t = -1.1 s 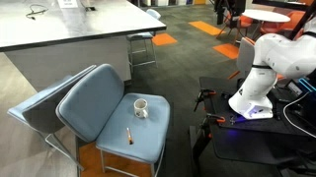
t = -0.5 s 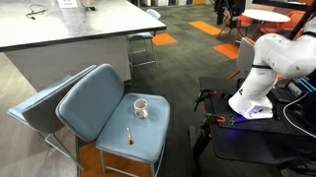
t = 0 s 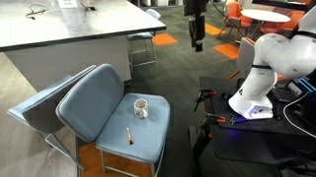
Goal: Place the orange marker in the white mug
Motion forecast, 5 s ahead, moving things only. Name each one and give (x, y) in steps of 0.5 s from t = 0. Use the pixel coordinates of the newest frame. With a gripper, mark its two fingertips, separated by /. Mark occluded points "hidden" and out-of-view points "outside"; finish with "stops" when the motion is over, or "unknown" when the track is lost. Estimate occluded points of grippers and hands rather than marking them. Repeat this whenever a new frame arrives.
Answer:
gripper: (194, 47)/(199, 51) (155, 87)/(145, 94) (138, 107)/(123, 113) (136, 119)/(122, 125) (134, 125)/(120, 132) (134, 126)/(120, 132) (137, 137)/(122, 142) (137, 137)/(123, 139) (134, 136)/(123, 139) (130, 139)/(126, 140) (126, 138)/(123, 139)

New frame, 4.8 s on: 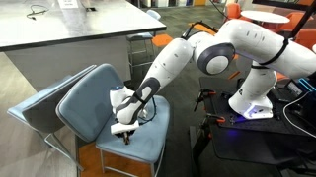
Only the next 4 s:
orange marker: (126, 136) (121, 129) (125, 121) (132, 108) (138, 101) (140, 101) (139, 104) (139, 106) (140, 107)
gripper: (128, 139)/(125, 140) (122, 134)/(119, 134) (126, 126)/(123, 126) (133, 115)/(130, 115) (138, 105)/(136, 105) (141, 104)/(138, 104) (138, 106)/(136, 106) (139, 107)/(132, 105) (139, 108)/(126, 105)

